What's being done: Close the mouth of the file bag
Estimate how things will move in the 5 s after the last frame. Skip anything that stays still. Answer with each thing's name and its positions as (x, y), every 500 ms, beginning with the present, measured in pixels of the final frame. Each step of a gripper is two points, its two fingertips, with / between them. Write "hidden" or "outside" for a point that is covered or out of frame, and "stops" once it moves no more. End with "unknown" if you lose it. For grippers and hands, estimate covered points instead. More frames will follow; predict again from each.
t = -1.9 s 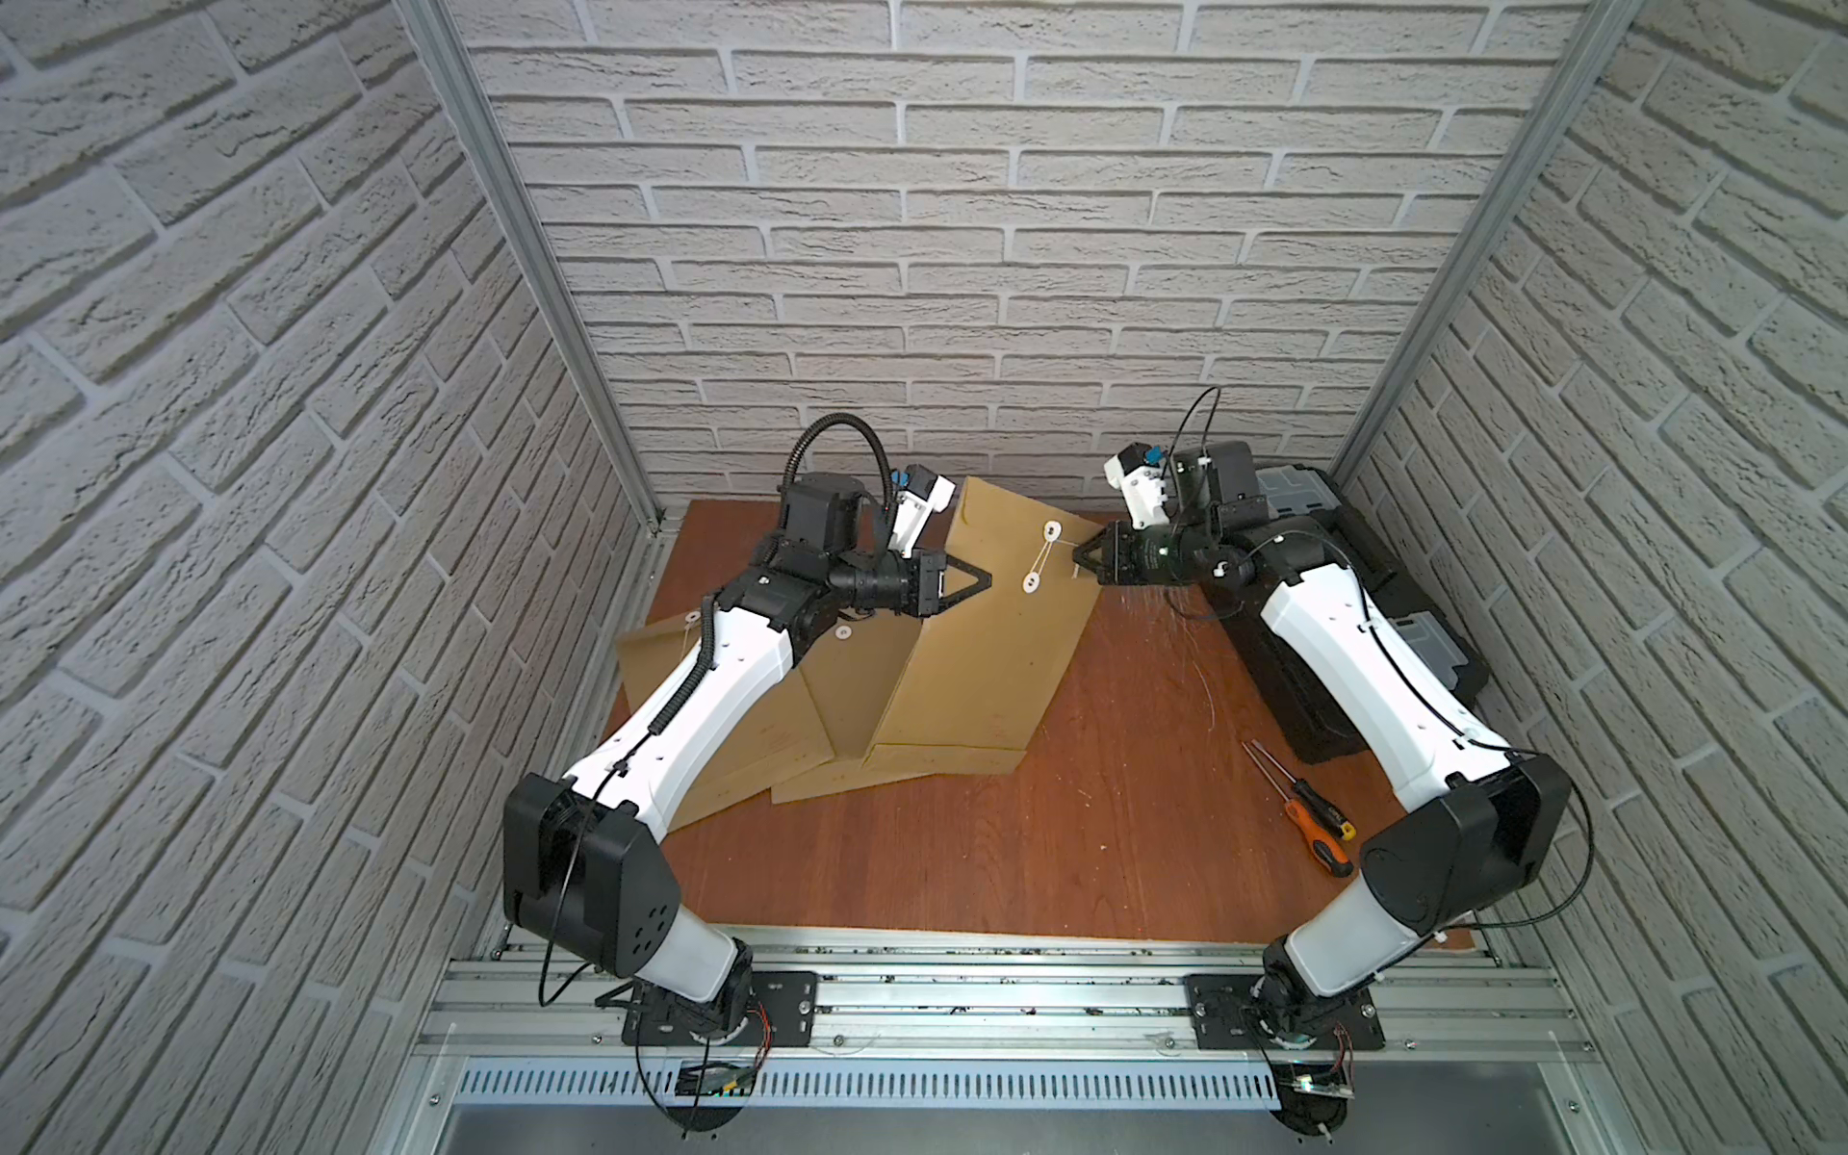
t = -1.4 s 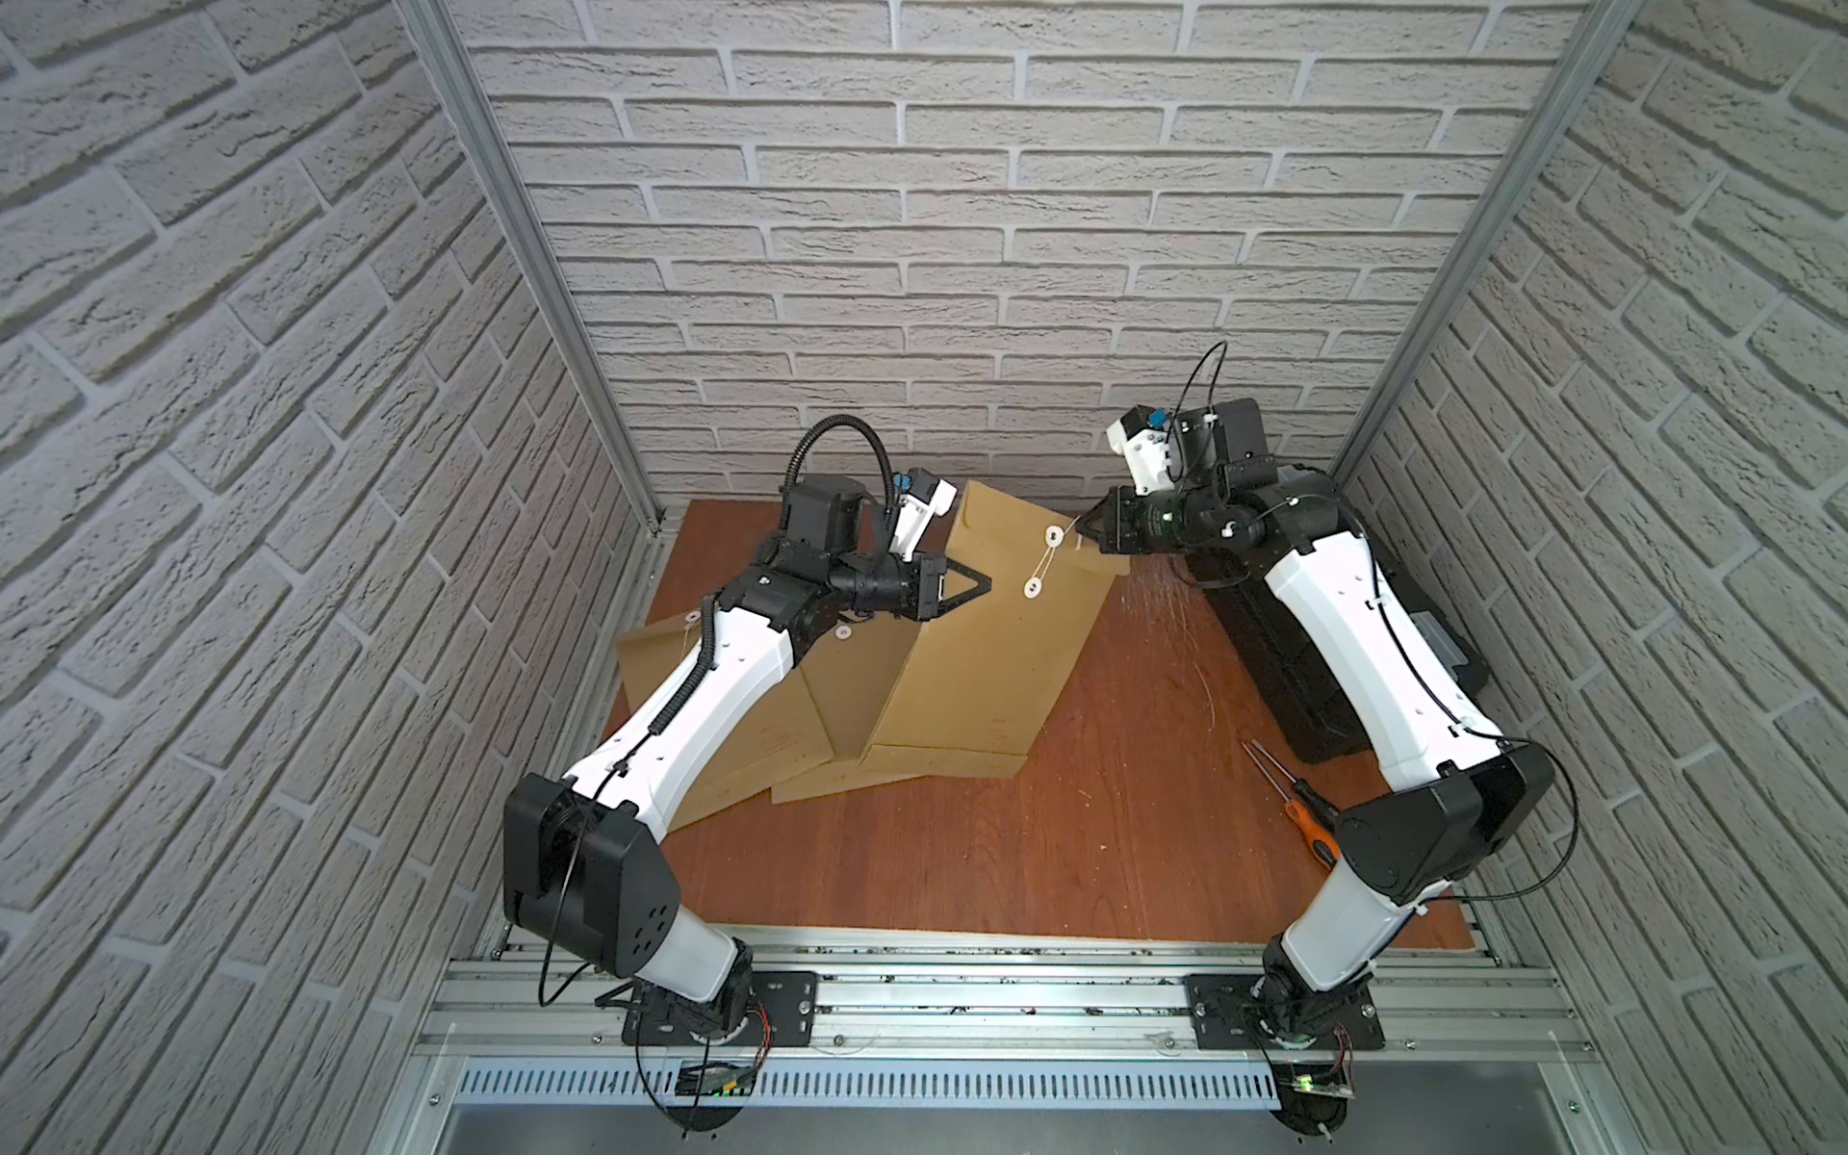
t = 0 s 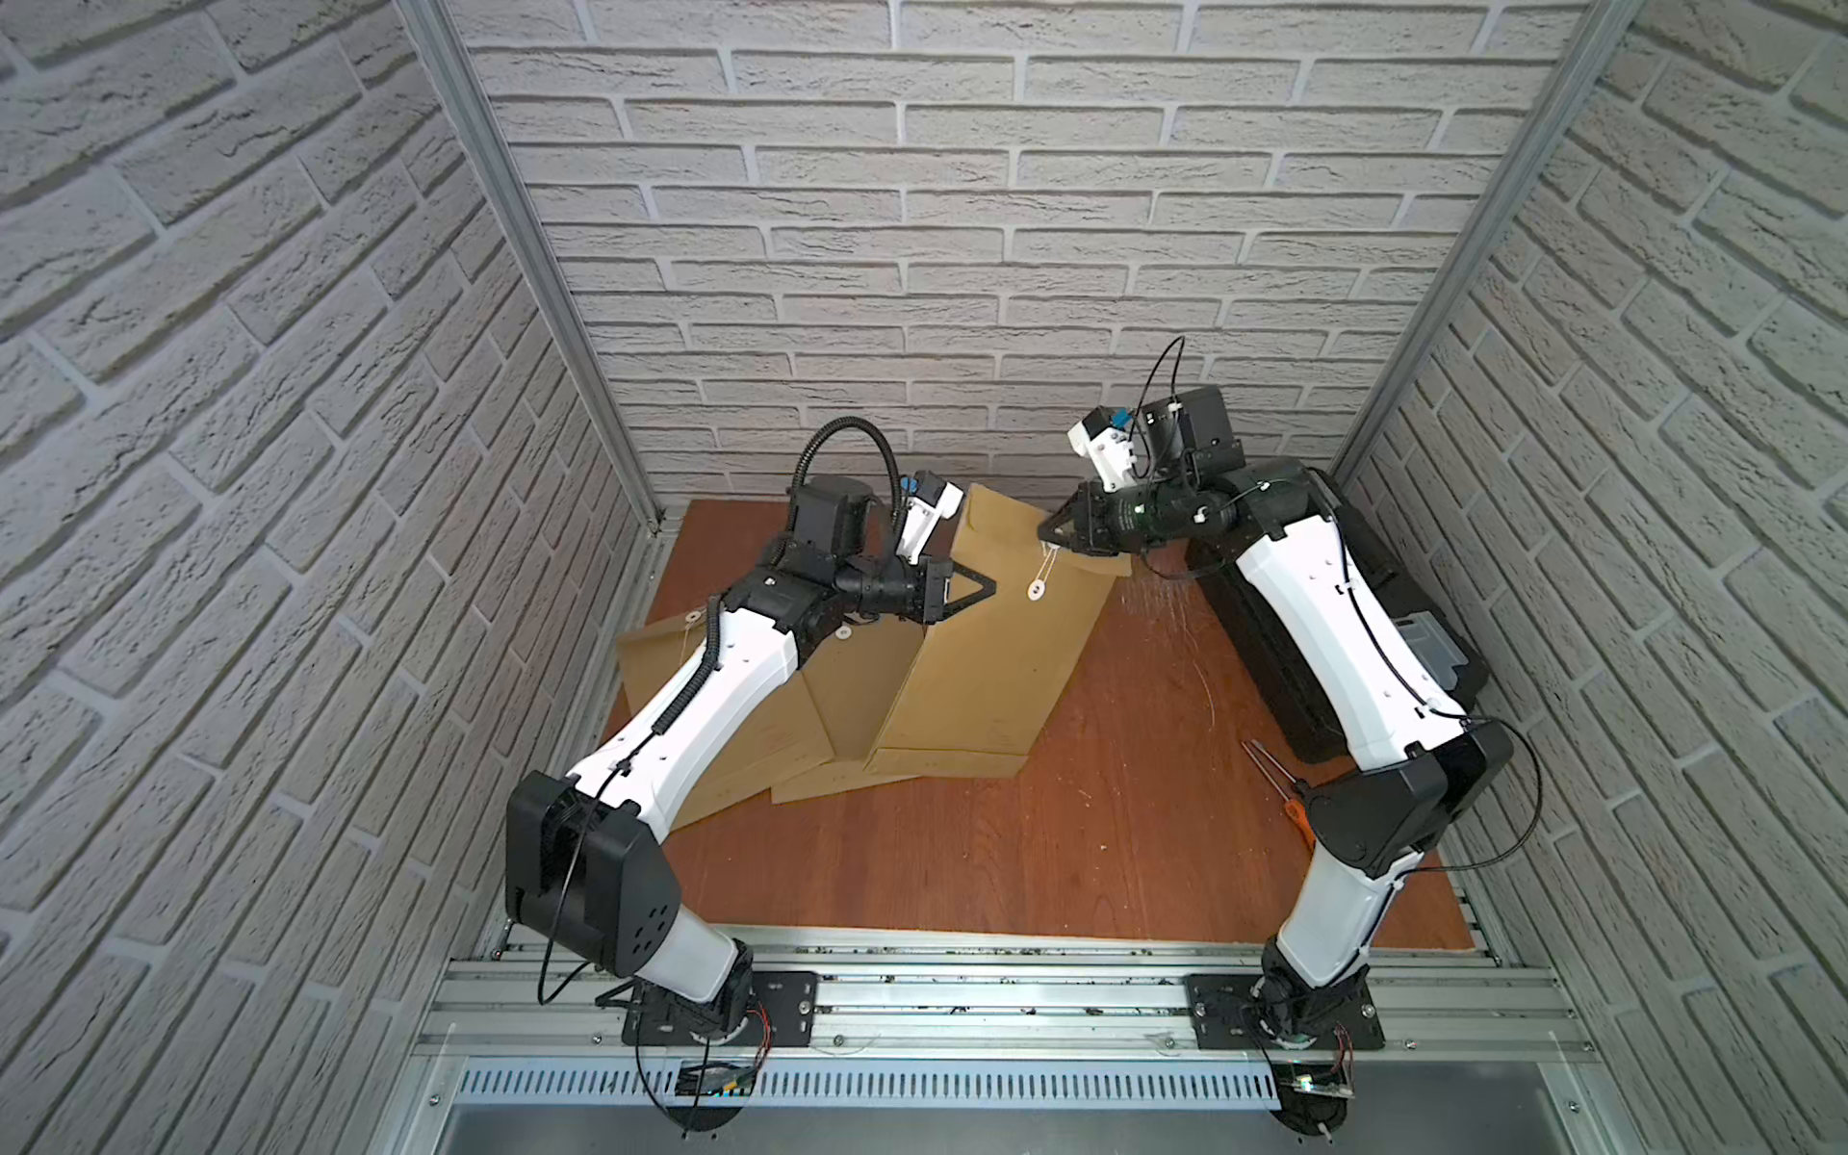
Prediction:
brown string-tie file bag: (993, 641) (986, 633) (1006, 635) (1072, 662) (1131, 686) stops
robot's left gripper: (995, 589)/(996, 589) (995, 592)/(996, 592) (980, 567)/(981, 567) (1038, 617)/(1039, 616) (1085, 629)/(1097, 625) (969, 627)/(1024, 619) (775, 644)/(837, 628) (822, 695)/(860, 682) (848, 703)/(868, 694) (873, 698)/(889, 691) (854, 693)/(877, 683)
robot's right gripper: (1041, 533)/(1043, 533) (1035, 568)/(1040, 568) (1062, 597)/(1078, 600) (1112, 581)/(1131, 585) (1124, 585)/(1144, 588) (1096, 608)/(1122, 614) (952, 697)/(977, 701) (918, 702)/(942, 707) (893, 685)/(908, 695) (894, 691)/(903, 697) (924, 699)/(924, 699)

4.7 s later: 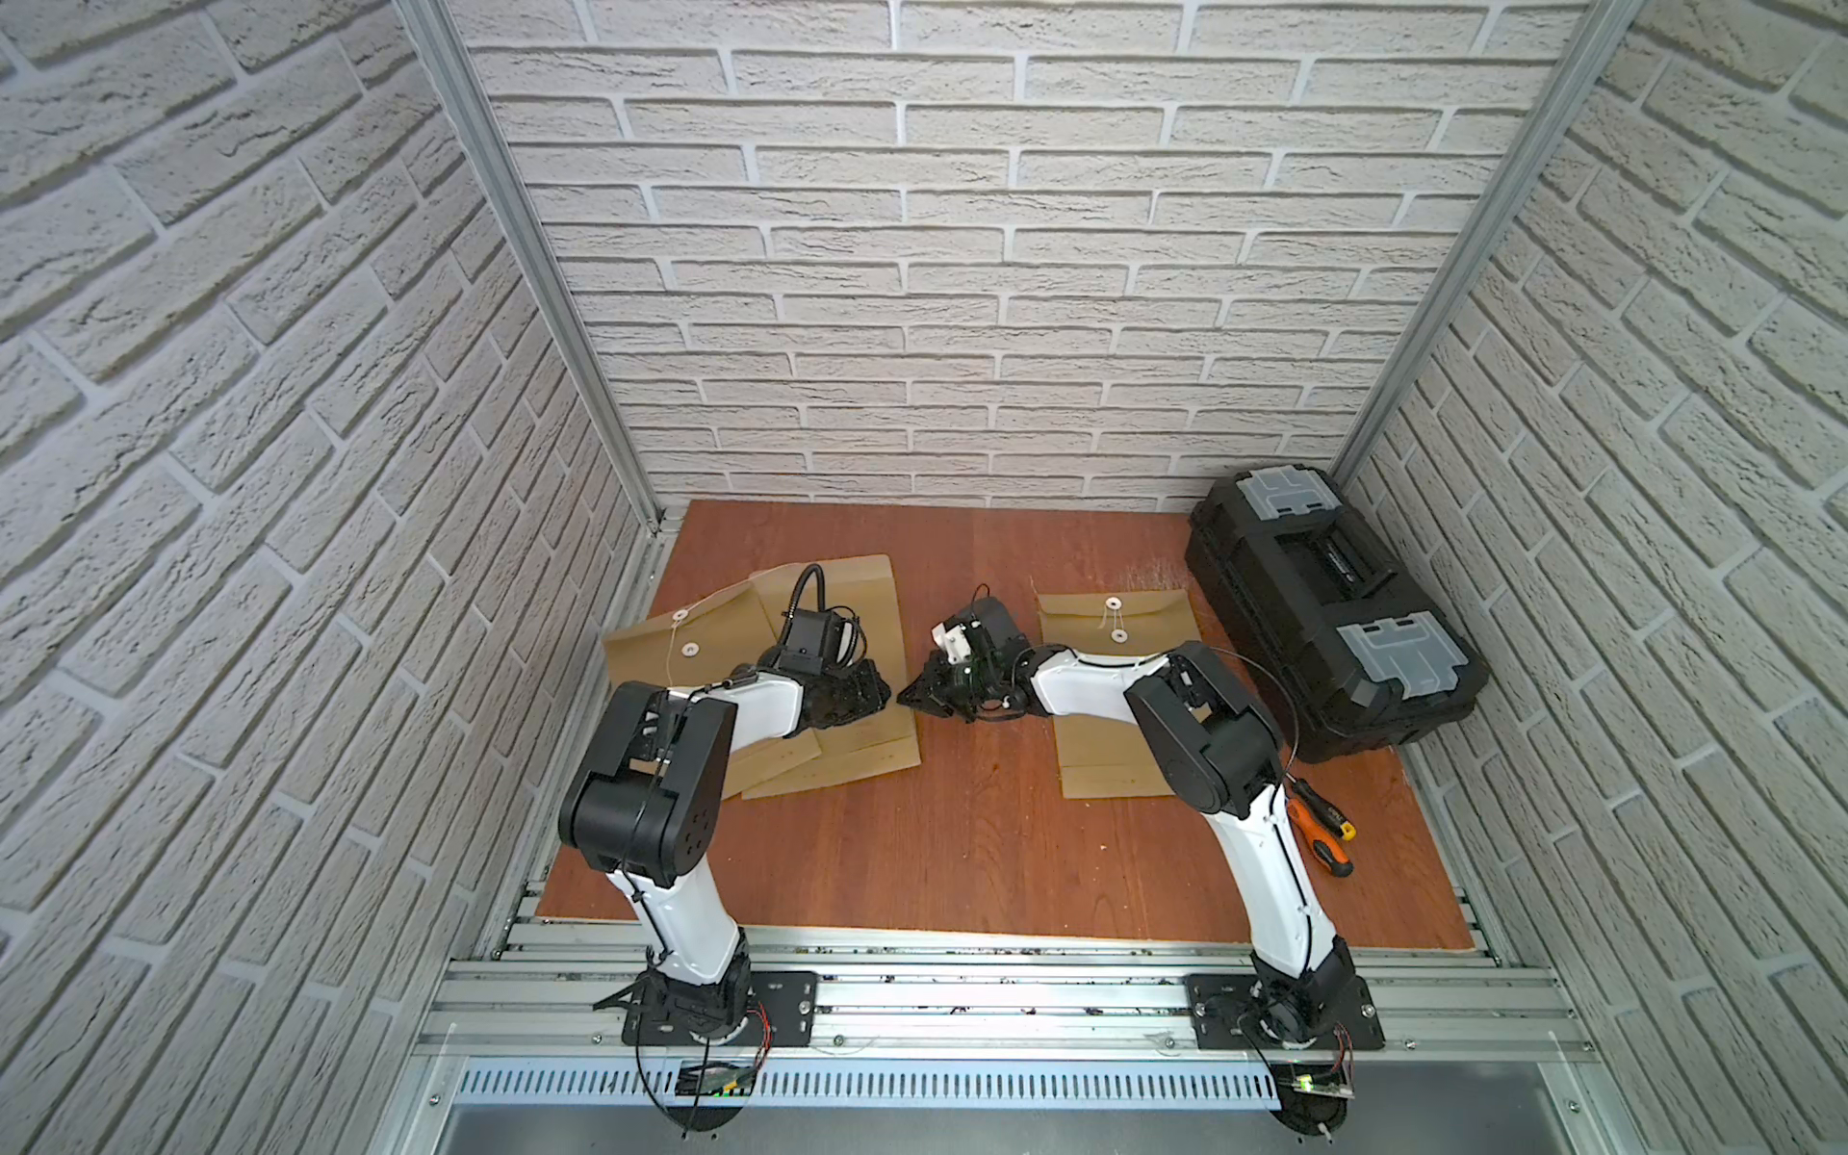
brown string-tie file bag: (832, 673) (924, 687) (941, 722) (921, 705) (914, 700) (936, 687) (941, 694) (946, 701) (952, 704) (927, 642) (884, 567)
robot's left gripper: (874, 700)/(890, 693) (861, 680)/(890, 669) (917, 701)/(934, 696) (926, 692)/(938, 689) (904, 695)/(926, 686) (828, 712)/(858, 682) (883, 704)/(896, 678) (885, 670)/(894, 647) (893, 656)/(899, 642) (890, 584)/(890, 584) (905, 520)/(906, 521)
robot's right gripper: (898, 699)/(899, 700) (992, 704)/(992, 704) (1011, 751)/(1015, 754) (984, 723)/(993, 735) (984, 716)/(984, 717) (1015, 677)/(1015, 677) (1019, 708)/(1019, 709) (1023, 711)/(1024, 712) (1032, 715)/(1033, 716) (1033, 692)/(1039, 700) (1080, 523)/(1099, 534)

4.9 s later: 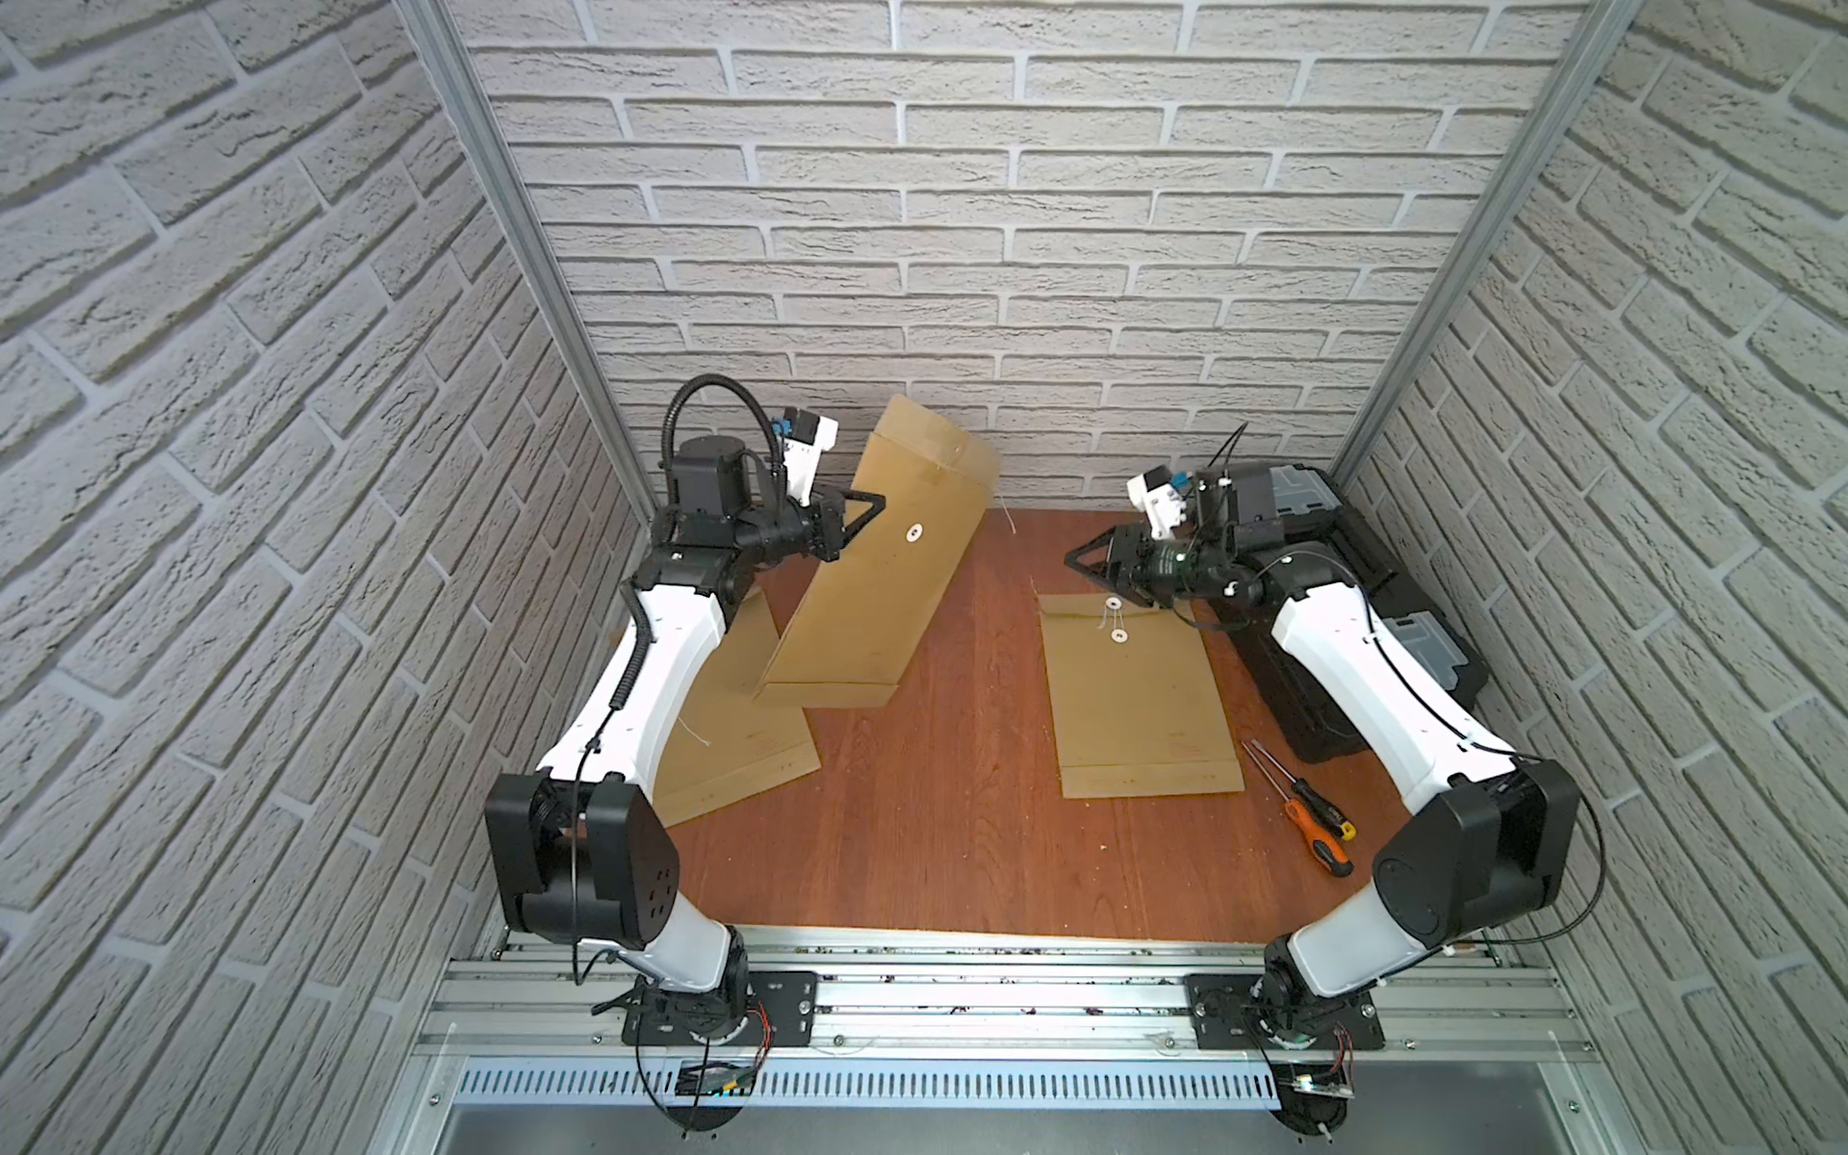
brown string-tie file bag: (884, 560) (887, 586) (893, 600) (901, 600) (907, 611) (914, 613) (924, 608) (914, 592) (912, 571) stops
robot's left gripper: (884, 503)/(885, 504) (912, 558)/(913, 559) (932, 544)/(932, 546) (945, 545)/(946, 546) (951, 563)/(951, 565) (960, 567)/(961, 569) (934, 568)/(940, 583) (931, 564)/(932, 566) (928, 539)/(929, 541) stops
robot's right gripper: (1066, 562)/(1083, 575) (1074, 473)/(1095, 478) (1008, 531)/(1022, 531) (1009, 534)/(1025, 529) (1017, 553)/(1041, 532) (1002, 572)/(1003, 571) (1003, 579)/(1004, 579) (1040, 548)/(1063, 524) (1095, 600)/(1120, 593) (1071, 593)/(1098, 586) (1057, 575)/(1082, 569)

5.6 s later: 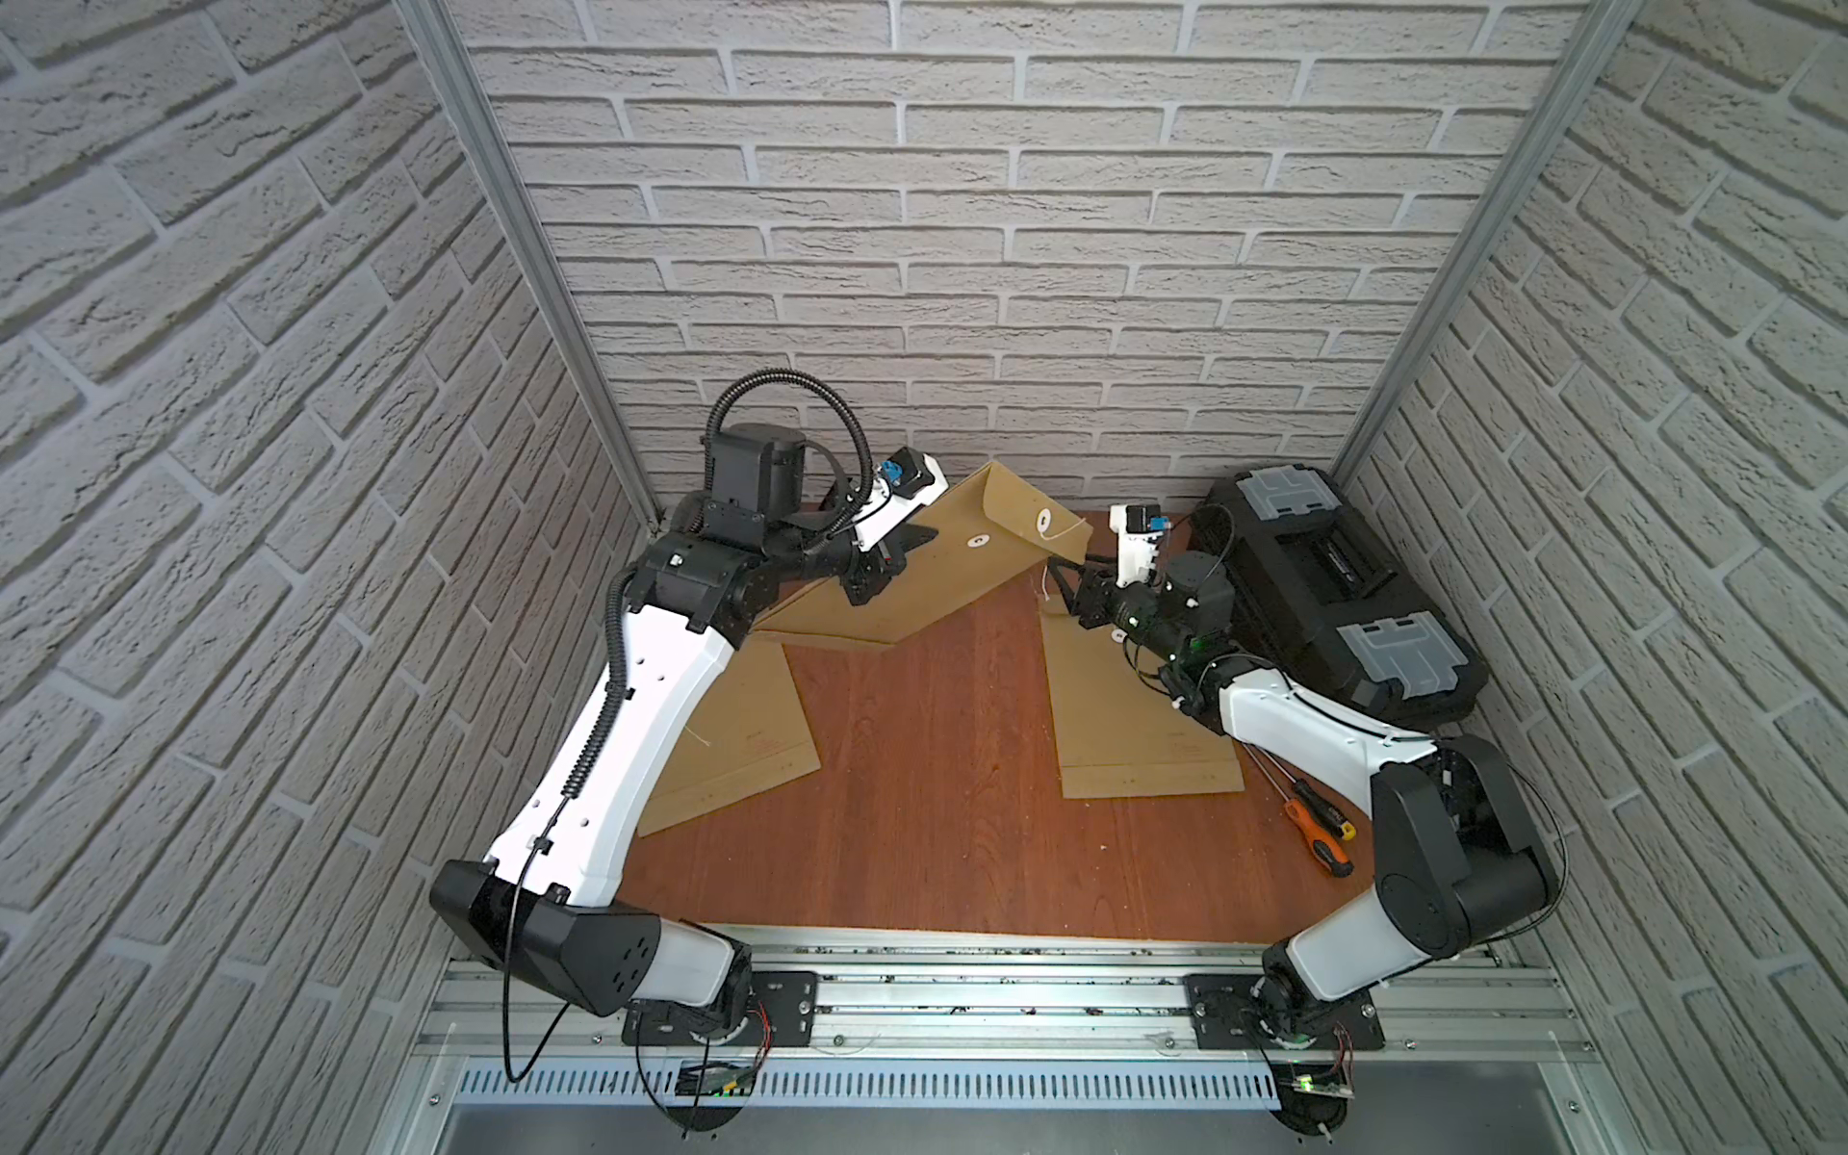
brown string-tie file bag: (910, 557) (893, 562) (886, 566) (901, 569) (892, 569) (923, 540) (960, 530) (976, 526) (980, 521) (993, 526) (1003, 527)
robot's left gripper: (934, 533)/(935, 534) (918, 531)/(918, 532) (910, 537)/(911, 539) (925, 542)/(926, 543) (913, 537)/(914, 539) (907, 487)/(908, 487) (934, 479)/(935, 479) (941, 482)/(942, 482) (940, 470)/(940, 470) (954, 479)/(954, 479) (969, 485)/(969, 485)
robot's right gripper: (1048, 562)/(1070, 558) (1101, 554)/(1101, 554) (1063, 574)/(1092, 569) (1037, 566)/(1067, 562) (1108, 532)/(1109, 532) (1018, 584)/(1019, 584) (921, 643)/(922, 643) (960, 602)/(965, 598) (979, 595)/(979, 594) (960, 584)/(961, 584) (936, 603)/(936, 602)

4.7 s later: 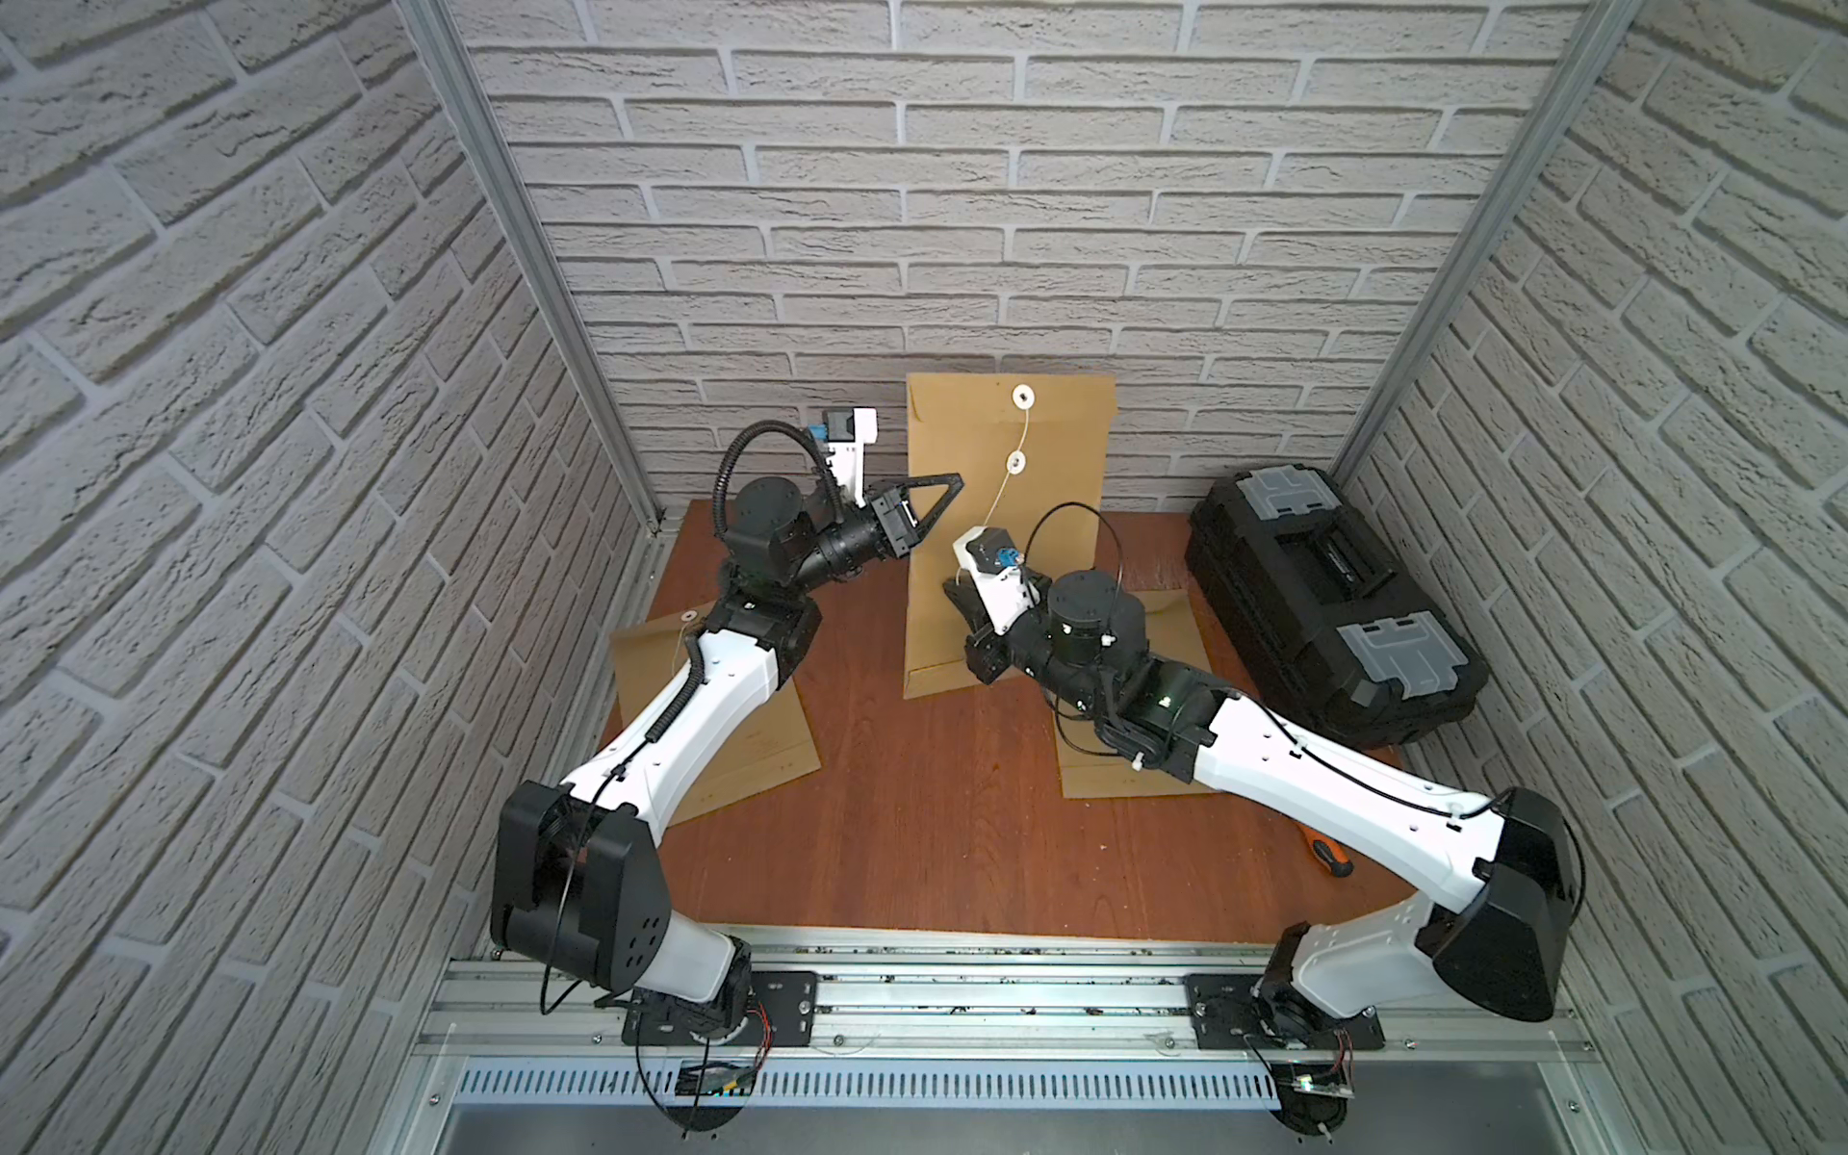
brown string-tie file bag: (999, 528) (1004, 526) (1008, 507) (1008, 505) (994, 524) (993, 542) (988, 555) (991, 576) (1005, 603) stops
robot's left gripper: (959, 481)/(959, 481) (972, 485)/(972, 485) (982, 482)/(983, 482) (985, 483)/(985, 483) (958, 479)/(959, 479) (953, 488)/(953, 488) (952, 503)/(953, 503) (968, 528)/(969, 528) (981, 547)/(981, 547) (987, 555)/(987, 555) (988, 567)/(989, 567)
robot's right gripper: (945, 588)/(946, 588) (944, 601)/(945, 601) (968, 588)/(969, 588) (1014, 576)/(1015, 576) (1053, 563)/(1054, 562) (1103, 514)/(1104, 514) (1097, 493)/(1098, 493) (1117, 450)/(1118, 449) (1116, 463)/(1117, 462) (1121, 457)/(1121, 456) (1102, 454)/(1103, 453)

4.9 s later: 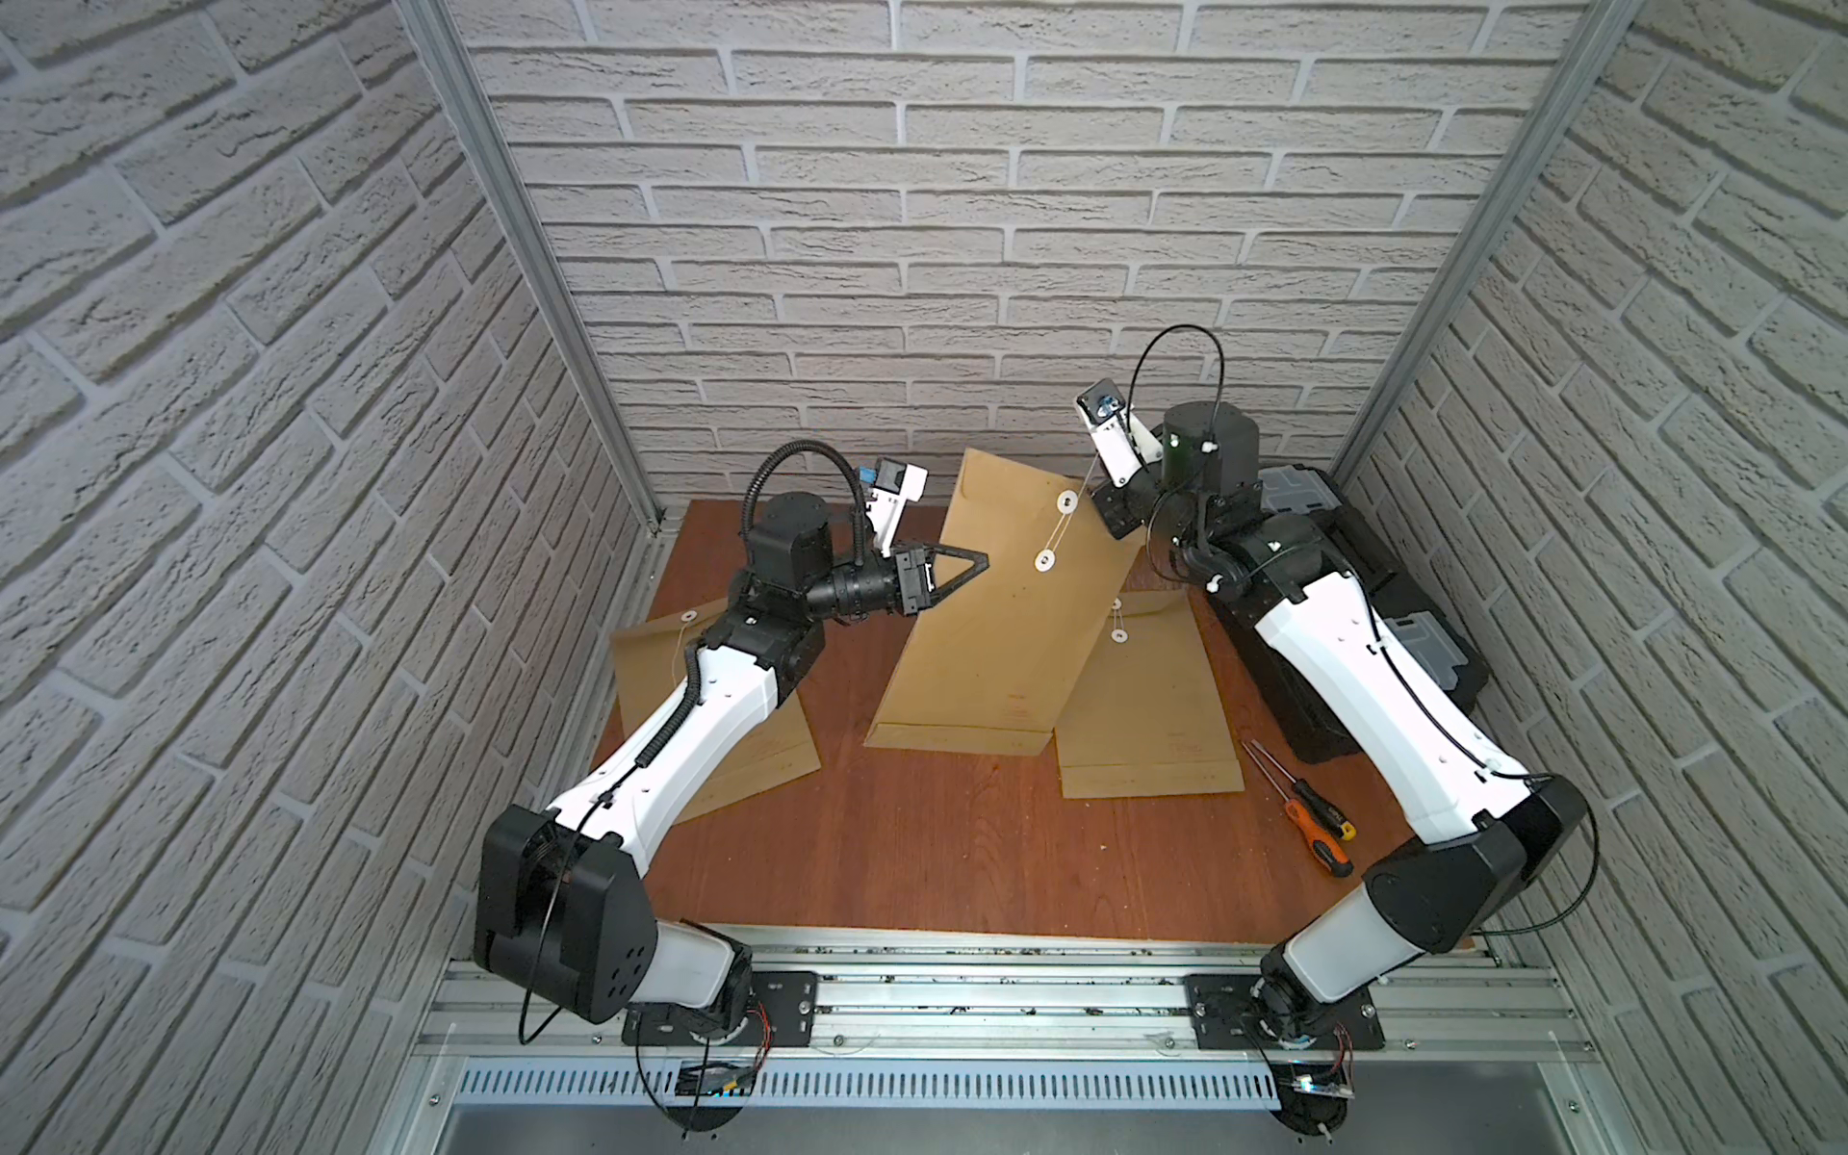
brown string-tie file bag: (1005, 612) (987, 616) (976, 628) (971, 632) (967, 631) (962, 601) stops
robot's right gripper: (1105, 450)/(1106, 450) (1073, 465)/(1073, 464) (1087, 503)/(1088, 503) (1050, 526)/(1051, 525) (1020, 572)/(1035, 564) (1027, 583)/(1044, 576) (1017, 570)/(1032, 561) (1015, 548)/(1022, 544) (1027, 556)/(1032, 553) stops

